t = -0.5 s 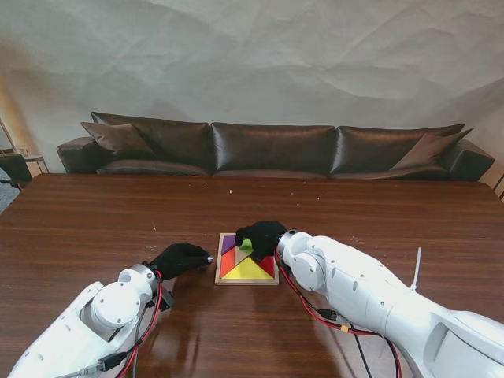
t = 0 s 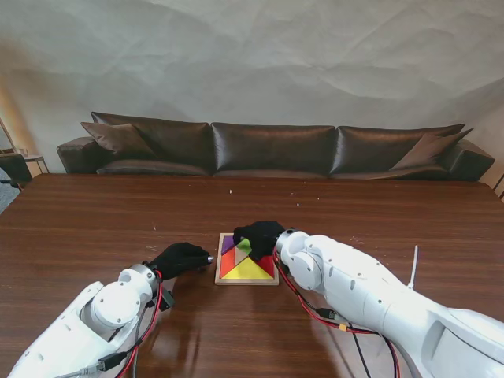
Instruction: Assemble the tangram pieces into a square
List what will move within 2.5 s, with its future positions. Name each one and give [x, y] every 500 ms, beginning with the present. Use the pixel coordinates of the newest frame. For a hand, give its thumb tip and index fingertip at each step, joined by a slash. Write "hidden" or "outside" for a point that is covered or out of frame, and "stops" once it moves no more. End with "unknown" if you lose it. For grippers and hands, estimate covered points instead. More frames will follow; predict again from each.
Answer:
left hand: [211, 259]/[208, 254] [212, 259]/[209, 254] [210, 259]/[207, 254] [206, 251]/[206, 243] [202, 247]/[202, 228] [200, 246]/[198, 222]
right hand: [250, 255]/[235, 242] [249, 251]/[235, 237] [251, 241]/[244, 225] [268, 236]/[268, 216] [295, 242]/[298, 218] [307, 249]/[310, 223]

